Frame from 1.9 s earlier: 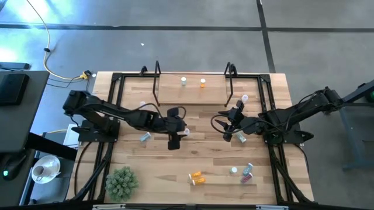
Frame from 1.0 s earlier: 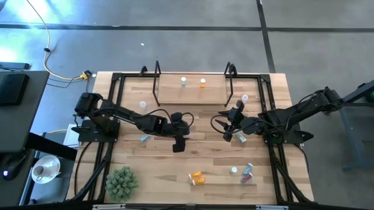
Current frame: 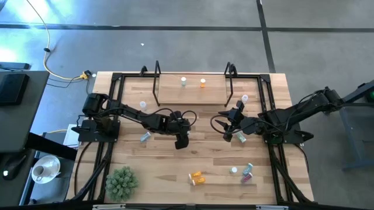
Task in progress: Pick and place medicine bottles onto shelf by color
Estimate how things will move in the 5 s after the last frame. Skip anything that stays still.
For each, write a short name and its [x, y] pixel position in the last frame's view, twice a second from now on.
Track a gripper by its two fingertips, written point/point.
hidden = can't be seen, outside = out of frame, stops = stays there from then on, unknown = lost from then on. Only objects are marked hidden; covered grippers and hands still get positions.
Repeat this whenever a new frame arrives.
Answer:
lavender medicine bottle: [186, 133] [186, 127] [181, 99] hidden hidden hidden hidden hidden hidden hidden hidden
robot's left gripper: [187, 128]/[188, 134] [188, 126]/[189, 130] [180, 94]/[184, 97] [170, 80]/[175, 82] [178, 75]/[182, 77] [175, 89]/[179, 91] [173, 93]/[177, 96] [172, 92]/[176, 94] [172, 93]/[178, 96] [176, 90]/[182, 94] [182, 89]/[187, 95]

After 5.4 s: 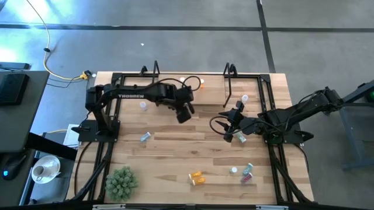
robot's left gripper: [181, 103]/[184, 109] [180, 105]/[180, 106] [179, 103]/[179, 103] [177, 99]/[177, 99] [173, 92]/[173, 92] [171, 87]/[171, 87] [170, 86]/[170, 86] [170, 87]/[170, 87] [169, 87]/[169, 87] [168, 84]/[168, 84] [178, 79]/[178, 79]

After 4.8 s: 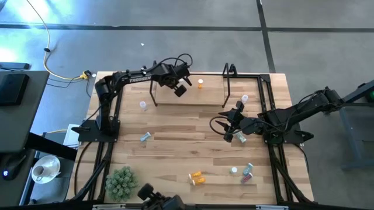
robot's left gripper: [172, 82]/[172, 82] [181, 77]/[181, 77] [184, 102]/[184, 102] [190, 124]/[190, 124] [191, 139]/[191, 139] stops
robot's right gripper: [216, 121]/[218, 114] [215, 124]/[218, 117] [217, 130]/[218, 122] [222, 138]/[223, 131] [234, 152]/[234, 145] [241, 158]/[241, 150] [248, 165]/[248, 158] [250, 180]/[249, 172] [249, 185]/[247, 178] stops

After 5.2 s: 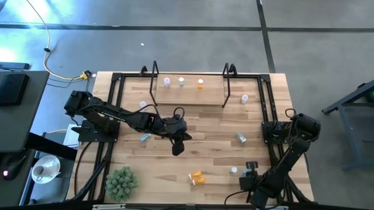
pink medicine bottle: hidden hidden [219, 177] [206, 152] [204, 148] [202, 143] stops
robot's left gripper: [191, 138]/[191, 138] [191, 136]/[192, 138] [191, 137]/[191, 142] [191, 139]/[192, 142] [195, 138]/[195, 142] [196, 141]/[196, 146] [199, 142]/[198, 148] [199, 146]/[198, 153] [200, 143]/[200, 150] stops
robot's right gripper: [247, 183]/[247, 179] [240, 194]/[239, 191] [218, 175]/[217, 172] [206, 151]/[205, 149] [202, 143]/[201, 142] stops

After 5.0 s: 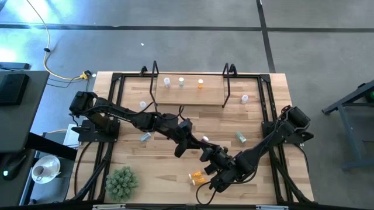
pink medicine bottle: [203, 142] [203, 141] [205, 127] [205, 116] [204, 109] [204, 108] [201, 112] stops
robot's left gripper: [200, 144]/[200, 147] [201, 140]/[201, 143] [203, 130]/[203, 133] [203, 119]/[203, 122] [202, 109]/[203, 112] [204, 108]/[205, 111] [199, 112]/[200, 116] [198, 118]/[198, 121] [198, 112]/[198, 115] stops
robot's right gripper: [201, 141]/[199, 141] [202, 142]/[198, 141] [202, 141]/[199, 139] [203, 137]/[201, 135] [206, 120]/[207, 114] [206, 104]/[210, 95] [202, 106]/[204, 98] [195, 95]/[196, 88] [201, 96]/[203, 90] [202, 107]/[202, 100] [200, 112]/[200, 105]

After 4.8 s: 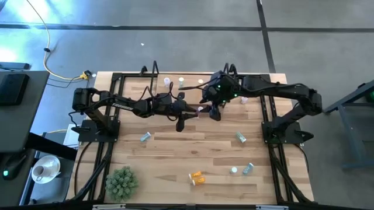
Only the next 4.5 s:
pink medicine bottle: [199, 113] [199, 113] [199, 112] [199, 112] [201, 109] [202, 106] [207, 95] hidden [207, 102] hidden
robot's left gripper: [197, 112]/[198, 116] [198, 112]/[198, 115] [198, 112]/[198, 115] [198, 112]/[198, 115] [197, 110]/[198, 113] [195, 102]/[197, 110] [189, 104]/[190, 112] [186, 112]/[186, 121] stops
robot's right gripper: [200, 111]/[200, 104] [200, 113]/[200, 106] [200, 113]/[200, 109] [199, 112]/[199, 108] [199, 112]/[199, 108] [202, 107]/[202, 104] [205, 93]/[207, 90] [202, 92]/[205, 90] [204, 95]/[206, 92] [204, 92]/[206, 89]

